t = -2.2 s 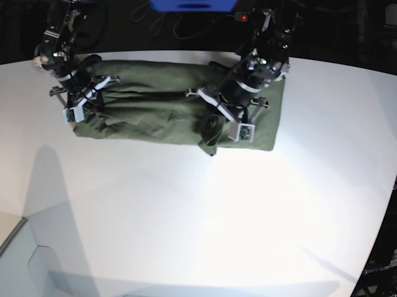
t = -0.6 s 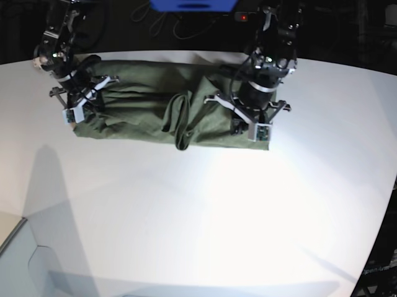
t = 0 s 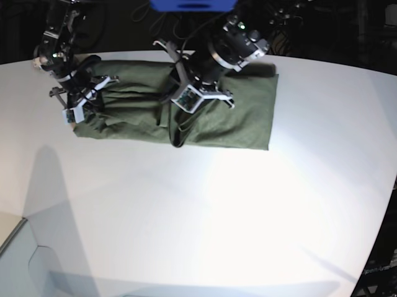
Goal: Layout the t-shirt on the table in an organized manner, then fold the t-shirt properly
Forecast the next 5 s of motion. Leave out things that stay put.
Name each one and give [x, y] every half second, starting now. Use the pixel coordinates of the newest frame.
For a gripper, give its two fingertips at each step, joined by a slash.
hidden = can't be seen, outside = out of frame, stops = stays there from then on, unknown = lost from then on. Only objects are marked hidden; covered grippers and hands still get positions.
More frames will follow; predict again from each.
green t-shirt: [178, 103] [177, 103] [177, 103] [176, 103] [171, 104] [168, 106] [167, 108] [168, 106] [178, 106] [195, 106] [216, 106]
robot's left gripper: [164, 100]/[164, 100] [248, 129]/[248, 129] [181, 95]/[181, 95] [218, 114]/[218, 114] [262, 119]/[262, 118] [261, 118]/[261, 118] [261, 119]/[261, 119] [292, 126]/[292, 126] [287, 123]/[286, 123] [276, 123]/[276, 123] [275, 121]/[274, 121]
robot's right gripper: [101, 110]/[101, 111] [101, 110]/[101, 111] [101, 111]/[101, 111] [104, 110]/[97, 111] [97, 114]/[74, 116] [93, 120]/[72, 117] [93, 119]/[89, 118] [88, 117]/[85, 117] [94, 133]/[91, 134] [177, 137]/[174, 139] [223, 125]/[220, 127]

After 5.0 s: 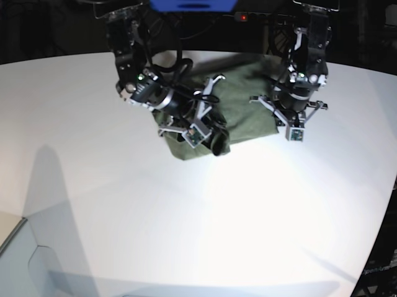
green t-shirt: [216, 106] [229, 105] [236, 105] [234, 104] [234, 104] [235, 104] [235, 104] [236, 103] [236, 103] [234, 103] [233, 103]
robot's left gripper: [275, 121]/[274, 121] [275, 121]/[275, 121] [276, 122]/[276, 122] [296, 119]/[296, 119] [298, 115]/[298, 115] [319, 107]/[319, 107] [325, 118]/[325, 118] [327, 123]/[327, 123] [327, 112]/[310, 116] [306, 100]/[293, 106] [291, 92]/[268, 104]
robot's right gripper: [223, 125]/[220, 127] [259, 120]/[257, 123] [281, 122]/[279, 125] [279, 119]/[277, 122] [278, 116]/[272, 125] [273, 136]/[263, 149] [229, 120]/[228, 121] [262, 79]/[261, 80] [238, 106]/[236, 110] [210, 113]/[201, 121] [195, 106]/[187, 113]

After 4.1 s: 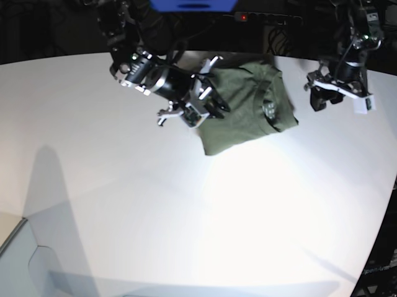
green t-shirt: [236, 103] [234, 103] [232, 103] [228, 104] [213, 111] [194, 114] [168, 110] [155, 110] [155, 114] [155, 119] [155, 121]
robot's left gripper: [329, 106]/[313, 111] [303, 102]/[285, 110] [289, 99]/[266, 111] [266, 109]/[245, 117] [250, 122]/[246, 123] [208, 159]/[204, 156] [160, 158]/[159, 153] [145, 145]/[147, 140] [141, 157]/[146, 137] [137, 183]/[141, 162] [167, 227]/[162, 203]
robot's right gripper: [229, 111]/[224, 116] [205, 108]/[197, 115] [192, 105]/[184, 111] [185, 108]/[176, 115] [151, 122]/[142, 127] [86, 129]/[76, 131] [40, 116]/[31, 115] [34, 108]/[26, 107] stops

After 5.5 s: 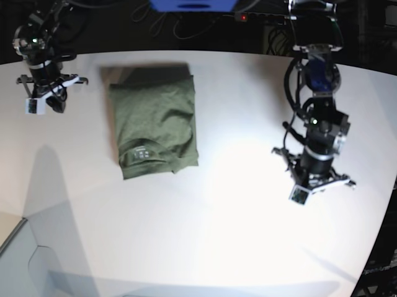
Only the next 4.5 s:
robot's left gripper: [301, 198]/[300, 198] [343, 122]/[343, 122] [314, 85]/[314, 85] [264, 48]/[264, 48] [253, 23]/[253, 23] [248, 16]/[248, 16] [258, 10]/[258, 10] [270, 17]/[270, 17] [286, 33]/[286, 33] [274, 38]/[274, 38]
robot's right gripper: [62, 113]/[62, 113] [117, 106]/[116, 106] [72, 102]/[72, 102] [32, 64]/[32, 64] [54, 35]/[54, 35] [70, 24]/[69, 24] [93, 18]/[93, 17] [108, 10]/[108, 9] [100, 5]/[100, 5] [103, 8]/[102, 8]

